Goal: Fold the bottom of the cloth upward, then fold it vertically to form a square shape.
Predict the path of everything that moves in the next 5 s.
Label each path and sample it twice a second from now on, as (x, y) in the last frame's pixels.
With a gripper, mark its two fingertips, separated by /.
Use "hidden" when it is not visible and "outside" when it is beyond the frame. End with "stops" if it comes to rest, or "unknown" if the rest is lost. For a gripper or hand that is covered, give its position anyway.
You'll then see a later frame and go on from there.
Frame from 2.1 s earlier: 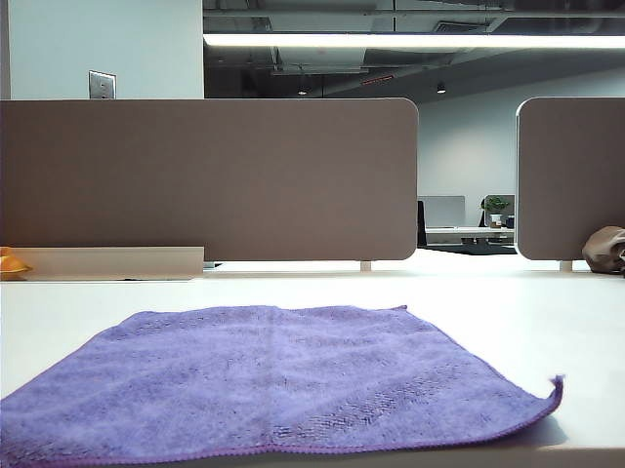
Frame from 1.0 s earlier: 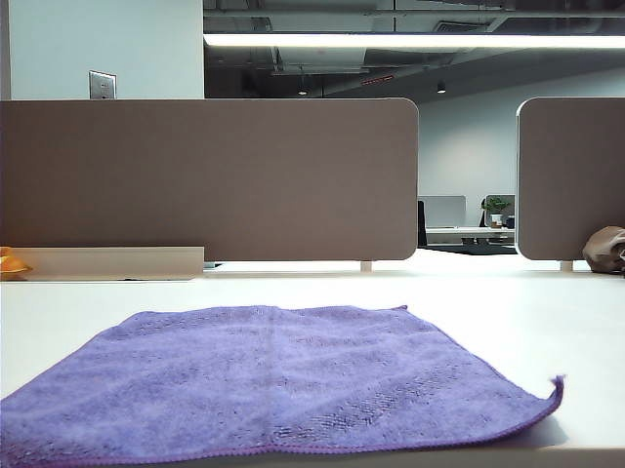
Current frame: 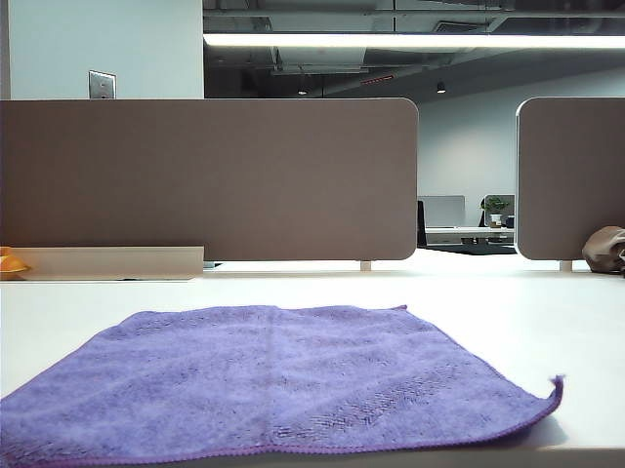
robot's left gripper: outside (101, 54)/(103, 54) outside outside outside outside outside outside/(3, 442) outside outside outside
robot's right gripper: outside outside (556, 199)/(563, 205) (565, 253)/(585, 266) (576, 298)/(600, 311) (588, 324)/(614, 337) (573, 317)/(599, 331) (569, 316)/(595, 329) (566, 314)/(592, 328) (576, 329)/(609, 343) (565, 359)/(609, 377)

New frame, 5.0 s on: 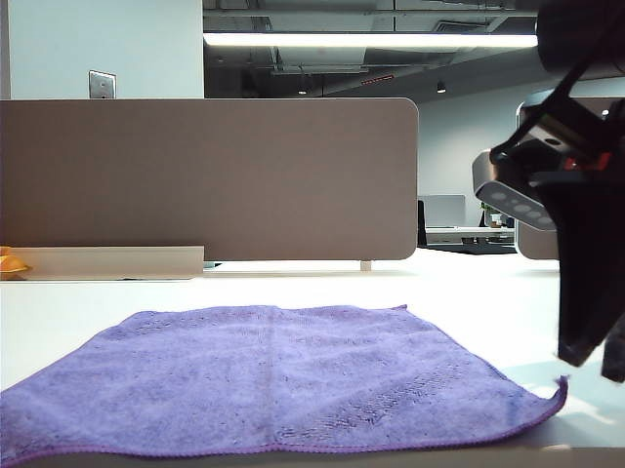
purple cloth: (263, 379) (263, 379) (264, 380) (267, 380) (268, 380) (273, 379) (276, 378) (269, 344) (258, 307) (246, 301) (254, 301)
robot's left gripper: outside outside outside outside/(34, 434) (35, 433)/(70, 397) (43, 422)/(65, 401) (49, 414)/(52, 411) (120, 284)/(122, 282) (100, 219)/(101, 217) (123, 236)/(124, 234) (131, 261)/(132, 260)
robot's right gripper: (567, 360)/(612, 378) (542, 358)/(588, 378) (535, 382)/(583, 402) (528, 378)/(575, 399) (532, 379)/(565, 394) (532, 379)/(562, 393) (542, 385)/(549, 388) (511, 333)/(517, 336) (445, 247)/(450, 250) (391, 223)/(396, 226) (410, 237)/(414, 240)

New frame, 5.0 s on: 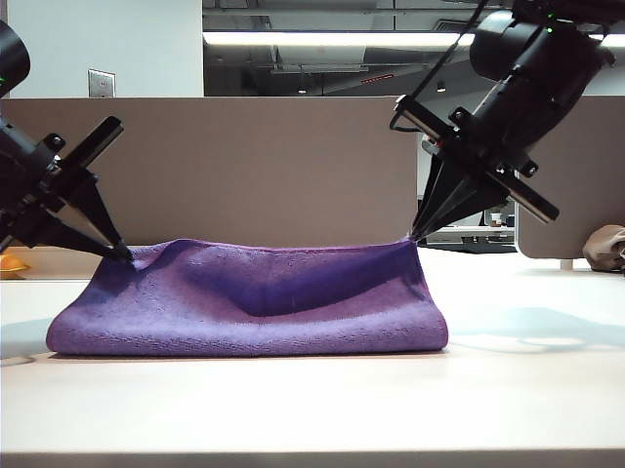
purple cloth: (254, 301) (248, 324) (246, 330) (246, 330) (246, 330) (245, 330) (244, 330) (235, 328) (223, 318) (203, 314) (179, 316)
robot's left gripper: (131, 261)/(132, 260) (125, 264)/(144, 243) (132, 261)/(148, 241) (146, 250)/(146, 249) (141, 259)/(142, 258) (140, 260)/(141, 259) (139, 256)/(140, 255) (135, 201)/(136, 200) (123, 128)/(124, 126) (95, 61)/(96, 60) (73, 30)/(74, 28)
robot's right gripper: (410, 237)/(414, 240) (382, 232)/(404, 251) (418, 268)/(450, 287) (431, 298)/(467, 317) (418, 318)/(454, 339) (413, 332)/(436, 347) (418, 334)/(422, 337) (396, 306)/(401, 309) (314, 242)/(318, 244) (218, 248)/(222, 251) (132, 245)/(137, 248)

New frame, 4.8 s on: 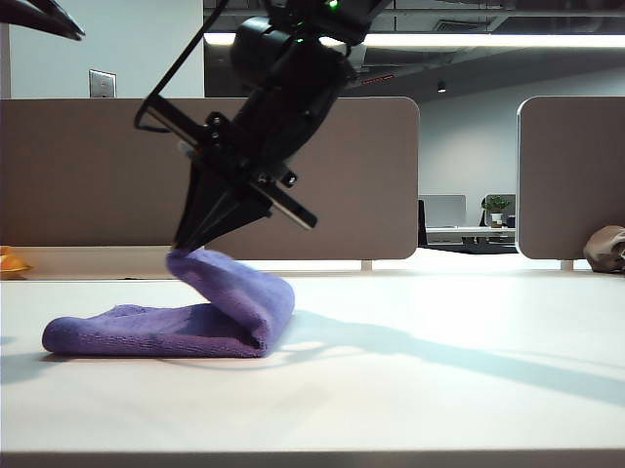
purple cloth: (189, 314) (161, 321) (146, 325) (140, 327) stops
robot's left gripper: (81, 36)/(81, 35) (66, 37)/(67, 36) (60, 25)/(61, 24) outside outside outside outside outside outside outside outside
robot's right gripper: (169, 255)/(174, 257) (83, 262)/(88, 265) (36, 276)/(47, 283) (68, 263)/(74, 267) (156, 73)/(160, 76) outside outside outside outside outside (510, 98)/(513, 101)

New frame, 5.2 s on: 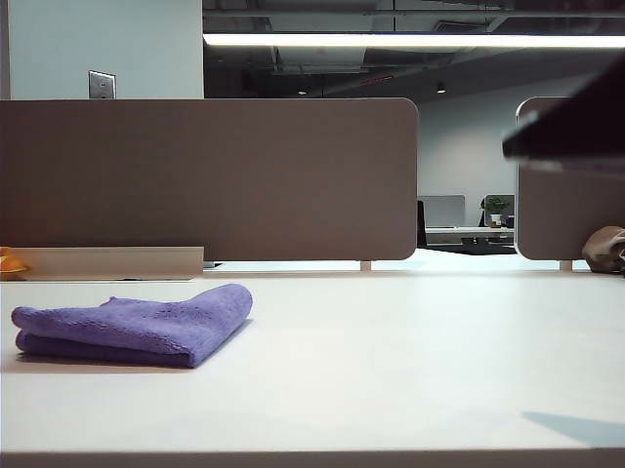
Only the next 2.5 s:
robot's right gripper: (514, 150)/(517, 153) (533, 243)/(537, 245) (561, 309)/(564, 310) (585, 208)/(589, 210) outside outside

